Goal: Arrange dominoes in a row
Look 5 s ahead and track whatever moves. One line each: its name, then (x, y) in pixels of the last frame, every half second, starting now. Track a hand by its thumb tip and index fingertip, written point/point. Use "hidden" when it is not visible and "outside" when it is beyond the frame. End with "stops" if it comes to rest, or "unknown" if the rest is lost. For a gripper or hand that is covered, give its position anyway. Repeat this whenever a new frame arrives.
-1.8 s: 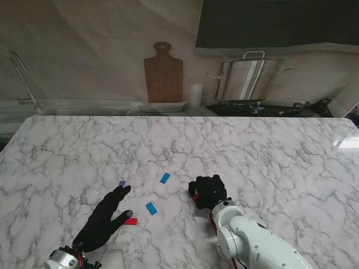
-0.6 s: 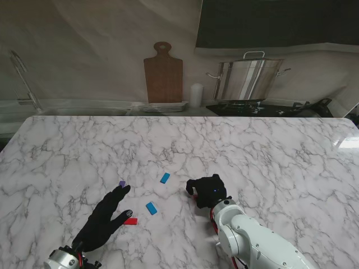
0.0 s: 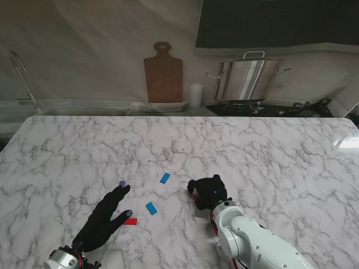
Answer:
pink domino: (198, 197) (198, 197) (198, 197) (198, 197) (198, 197) (198, 197) (196, 197) (193, 198) (190, 198) (187, 200) (182, 209)
right hand: (197, 201)/(191, 192) (196, 201)/(193, 195) (196, 200)/(193, 195) (197, 200)/(194, 195) (198, 199)/(194, 194) (198, 199)/(194, 194) (196, 199)/(193, 194) (193, 199)/(190, 194) (191, 199)/(188, 194) (188, 201)/(186, 195) (182, 210)/(180, 205)

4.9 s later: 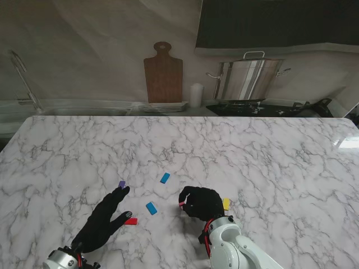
pink domino: (183, 206) (178, 217) (176, 222) (176, 223) (174, 225) (173, 227) stops
right hand: (183, 207)/(181, 202) (177, 218)/(177, 212) (175, 223)/(176, 217) (174, 224)/(175, 218) (173, 226)/(174, 220) (171, 229)/(172, 222) (171, 230)/(172, 223) (171, 230)/(172, 223) (170, 231)/(172, 223) (170, 232)/(171, 222) (170, 230)/(173, 218)

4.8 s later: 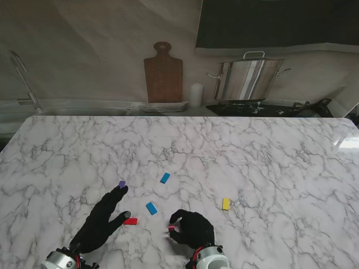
right hand: (169, 233)/(171, 222) (178, 222)/(183, 210) (205, 209)/(208, 197) (211, 209)/(213, 198) (217, 209)/(217, 199) (221, 209)/(221, 199) (221, 209)/(221, 200) (220, 209)/(221, 201) (220, 208)/(220, 200) (220, 207)/(218, 201) (220, 207)/(216, 199)

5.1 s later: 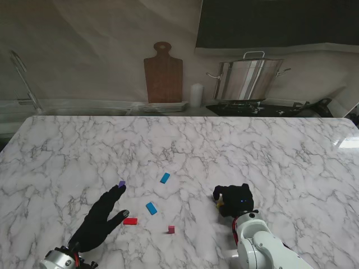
yellow domino: (222, 204) (222, 204) (222, 205) (218, 203) (212, 202) (207, 202) (199, 202) (183, 208) (175, 214) (174, 216) (172, 216)
right hand: (220, 207)/(216, 198) (220, 207)/(218, 201) (220, 207)/(219, 202) (218, 205)/(216, 199) (213, 204)/(211, 198) (208, 203)/(206, 197) (199, 203)/(198, 197) (182, 209)/(182, 203) (174, 215)/(174, 209) (172, 217)/(173, 211) (171, 217)/(172, 211)

